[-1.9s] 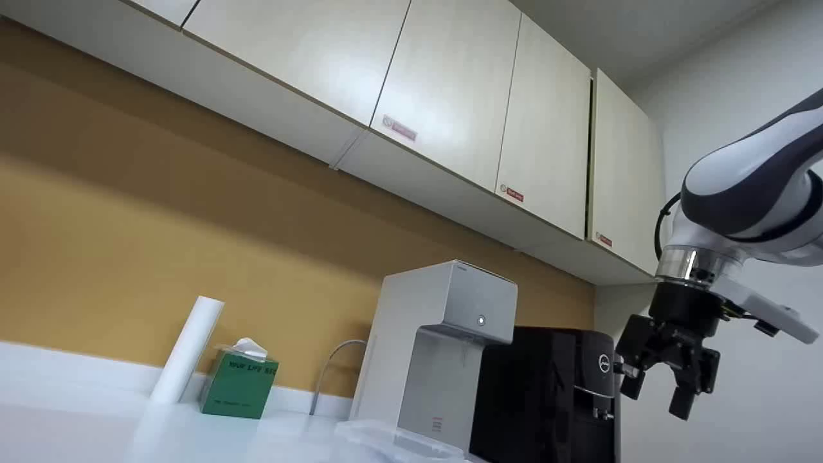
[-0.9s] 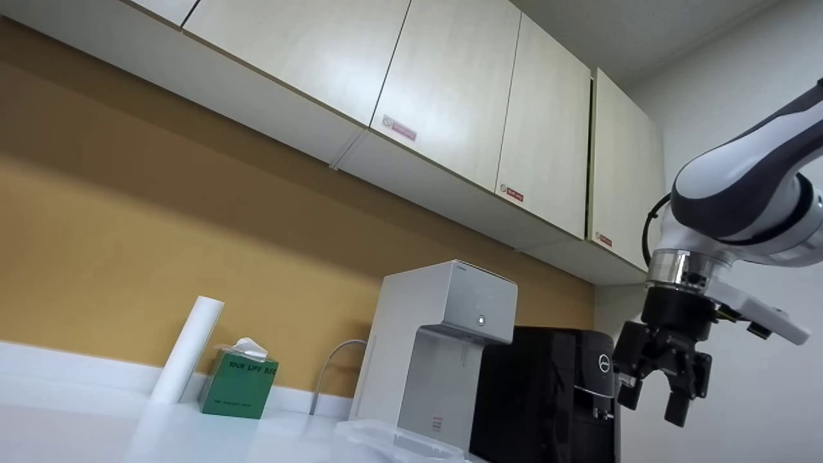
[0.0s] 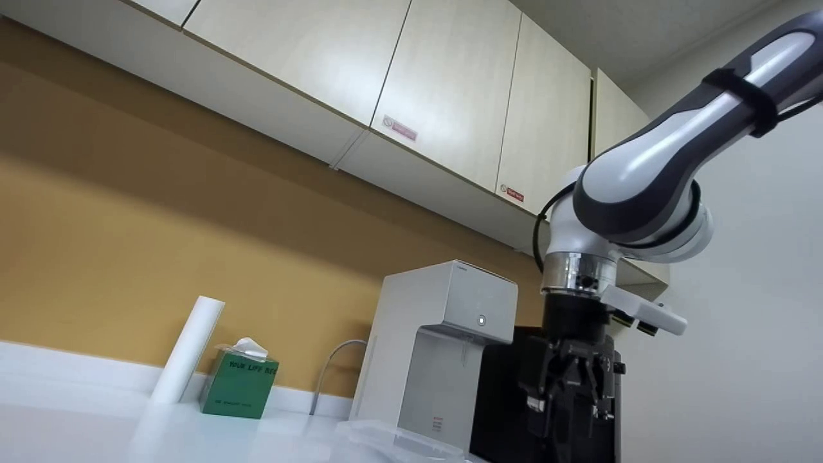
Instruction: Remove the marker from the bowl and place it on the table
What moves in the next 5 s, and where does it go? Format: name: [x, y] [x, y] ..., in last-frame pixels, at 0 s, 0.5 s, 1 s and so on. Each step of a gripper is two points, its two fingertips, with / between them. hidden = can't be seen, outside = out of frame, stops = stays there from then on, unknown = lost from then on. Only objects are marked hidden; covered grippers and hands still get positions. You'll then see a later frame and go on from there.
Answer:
gripper: [578, 431]/[539, 430] [570, 434]/[531, 434] [515, 414]/[470, 420] [480, 412]/[431, 418] [470, 416]/[421, 420] [465, 423]/[414, 422] [446, 430]/[396, 428] [425, 424]/[377, 421] [424, 428]/[375, 425] [429, 435]/[379, 432] [439, 454]/[387, 453]

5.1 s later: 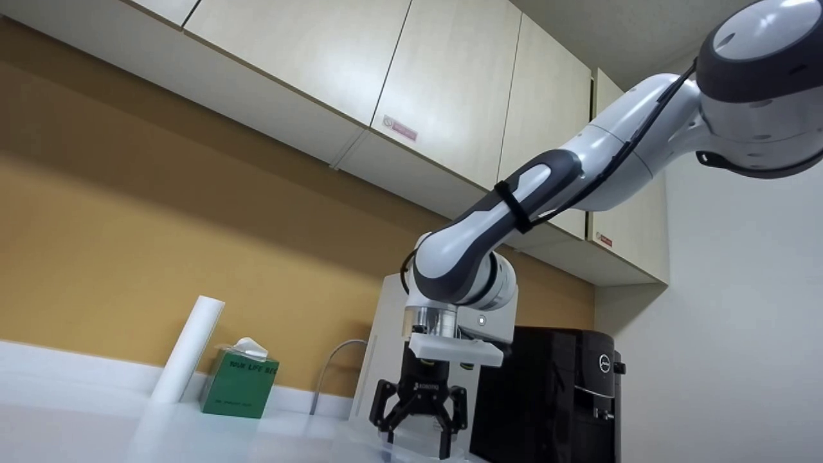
blue-capped marker: hidden hidden hidden hidden [390, 457] [385, 435] [390, 400] [408, 395] [429, 392] [474, 402] [521, 430]
gripper: [441, 460]/[389, 460] outside outside outside outside [387, 438]/[375, 437] [393, 403]/[382, 402] [409, 394]/[398, 393] [430, 395]/[420, 395] [476, 403]/[466, 403] [523, 431]/[513, 432]

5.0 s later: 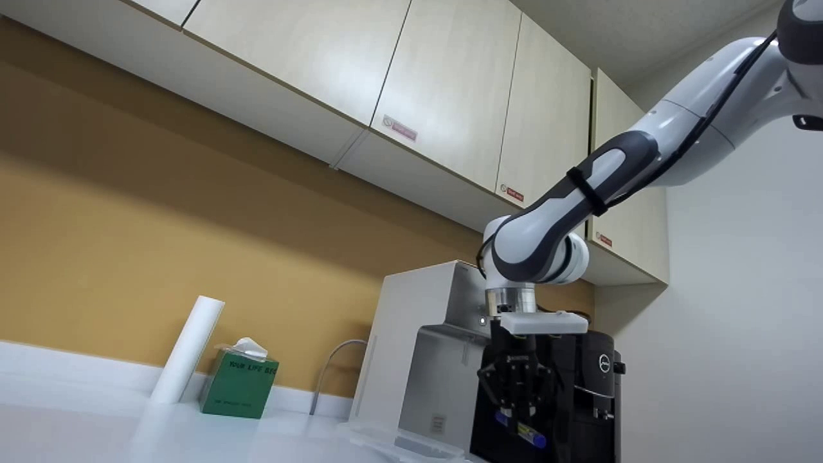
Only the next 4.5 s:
blue-capped marker: [521, 430] [537, 439] [553, 448] hidden hidden hidden hidden hidden hidden hidden
gripper: [523, 431]/[513, 432] [553, 440]/[542, 441] [559, 446]/[548, 447] outside outside outside outside outside outside outside

